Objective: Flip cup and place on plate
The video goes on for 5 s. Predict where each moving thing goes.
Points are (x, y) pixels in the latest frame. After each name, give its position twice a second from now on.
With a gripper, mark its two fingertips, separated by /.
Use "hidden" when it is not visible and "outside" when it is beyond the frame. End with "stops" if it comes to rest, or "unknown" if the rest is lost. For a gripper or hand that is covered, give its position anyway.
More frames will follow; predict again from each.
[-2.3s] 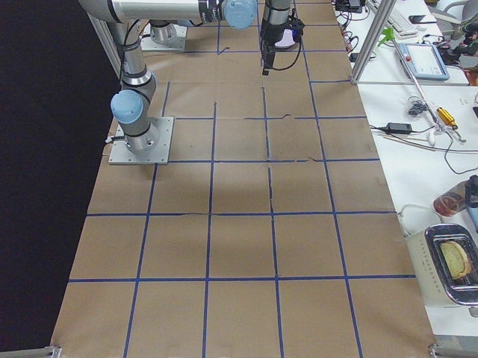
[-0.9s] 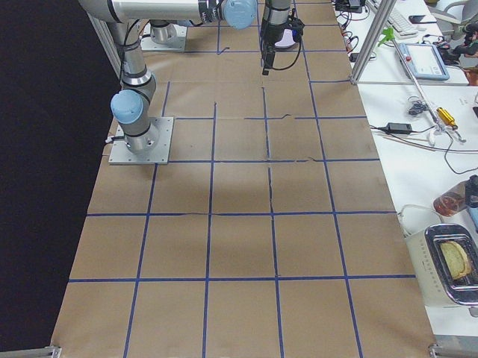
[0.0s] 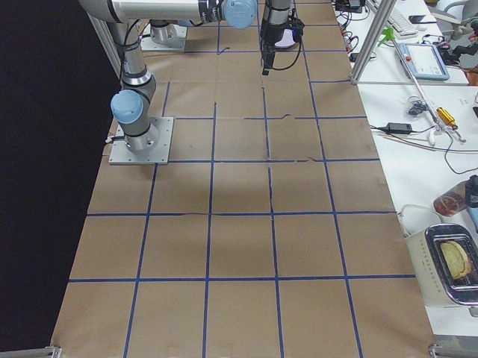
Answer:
right gripper: outside outside outside outside outside (285, 22)/(285, 18) (285, 28)/(285, 23) (285, 34)/(285, 28) outside outside outside

